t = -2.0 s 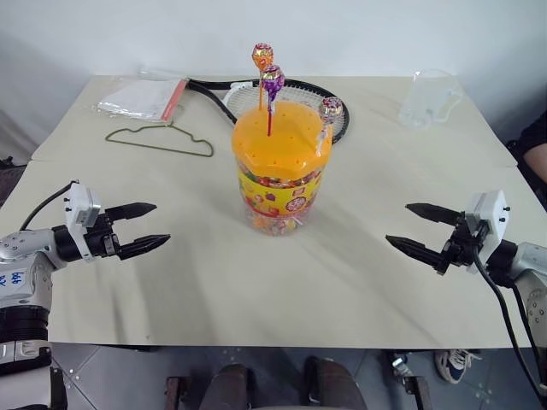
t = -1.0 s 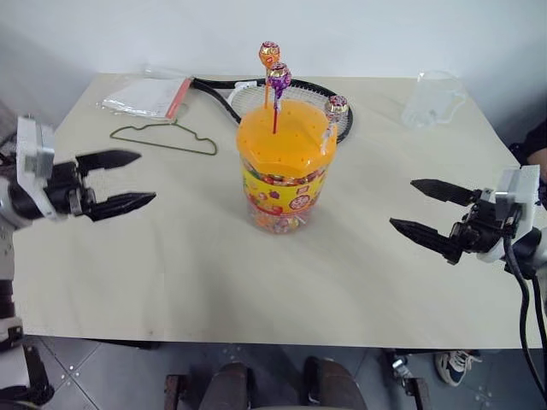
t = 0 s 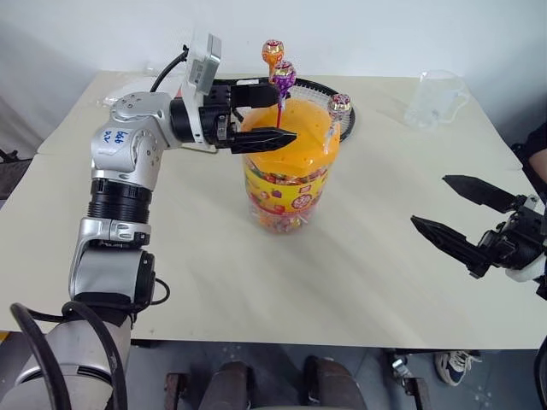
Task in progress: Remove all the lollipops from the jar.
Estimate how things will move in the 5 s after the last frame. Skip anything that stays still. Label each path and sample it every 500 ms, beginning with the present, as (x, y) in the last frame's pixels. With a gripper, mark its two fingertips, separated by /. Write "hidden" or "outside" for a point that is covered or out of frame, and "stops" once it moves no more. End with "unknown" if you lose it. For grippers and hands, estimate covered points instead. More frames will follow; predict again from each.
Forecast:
purple lollipop: (282, 89) (284, 98) (287, 36) (162, 44) (115, 147) (133, 221) (125, 212) (118, 204) (118, 204) (121, 202) hidden
orange lollipop: (272, 66) (272, 68) (259, 74) (250, 70) (258, 72) (262, 71) (262, 71) (262, 71) (262, 71) (267, 70) (264, 64)
pink lollipop with white stick: (337, 116) (339, 122) (337, 115) (326, 116) (334, 114) stops
left gripper: (288, 94)/(297, 136) (292, 111)/(294, 119) (298, 48)/(301, 55) (174, 56)/(177, 61) (126, 154)/(128, 157) (139, 225)/(141, 228) (132, 222)/(134, 227) (124, 210)/(127, 216) (174, 99)/(203, 124) (242, 76)/(254, 111) (271, 59)/(278, 81)
right gripper: (442, 178)/(410, 218) (445, 179)/(413, 219) (442, 166)/(415, 215) (432, 163)/(415, 214) (414, 163)/(403, 214) (390, 202)/(388, 255) (390, 199)/(388, 253) (391, 196)/(388, 249) (415, 168)/(404, 223) (431, 160)/(414, 213) (440, 161)/(418, 213)

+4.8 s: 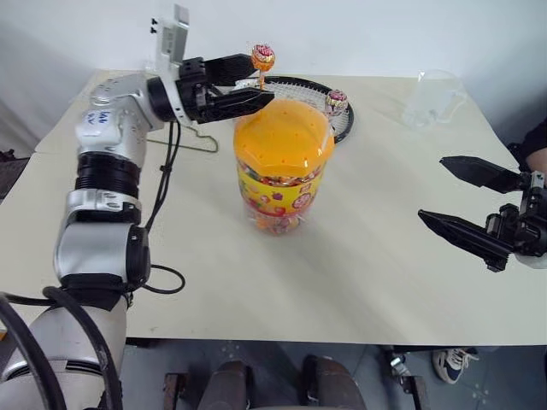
orange lollipop: (262, 70) (267, 55) (199, 71) (138, 166) (102, 241) (108, 232) (128, 214) (127, 215) (126, 215) (121, 217) (118, 218)
pink lollipop with white stick: (334, 112) (337, 112) (336, 112) (337, 111) (338, 111) (336, 111) (335, 110) (333, 110) (332, 110) (323, 111) (317, 105)
left gripper: (265, 61)/(275, 95) (279, 56)/(282, 61) (208, 73)/(211, 78) (146, 168)/(149, 172) (111, 240)/(113, 244) (117, 245)/(120, 249) (137, 225)/(140, 234) (149, 182)/(150, 206) (161, 139)/(160, 178) (163, 141)/(161, 188) (160, 142)/(158, 191)
right gripper: (439, 161)/(418, 213) (442, 161)/(417, 213) (433, 155)/(412, 208) (422, 147)/(407, 201) (417, 142)/(406, 194) (416, 143)/(405, 194) (410, 142)/(398, 193) (381, 125)/(365, 176) (353, 108)/(333, 160) (321, 109)/(301, 155) (308, 108)/(300, 126)

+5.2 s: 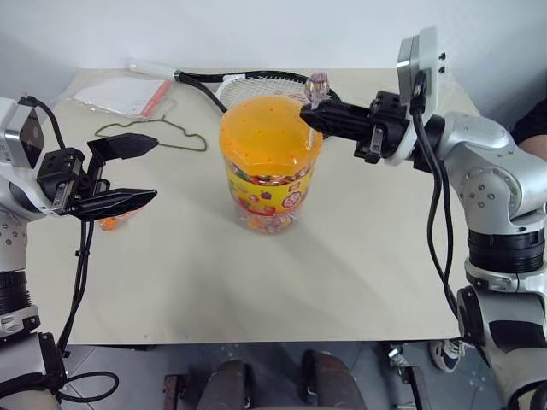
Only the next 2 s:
pink lollipop with white stick: (315, 102) (402, 20) (428, 179) (416, 207) (413, 214)
left gripper: (159, 142)/(157, 192) (138, 139)/(139, 189) (125, 138)/(128, 187) (124, 155)/(132, 196) (118, 161)/(136, 190)
right gripper: (303, 107)/(300, 114) (389, 17)/(385, 26) (421, 181)/(418, 185) (413, 207)/(409, 210) (430, 202)/(401, 220)

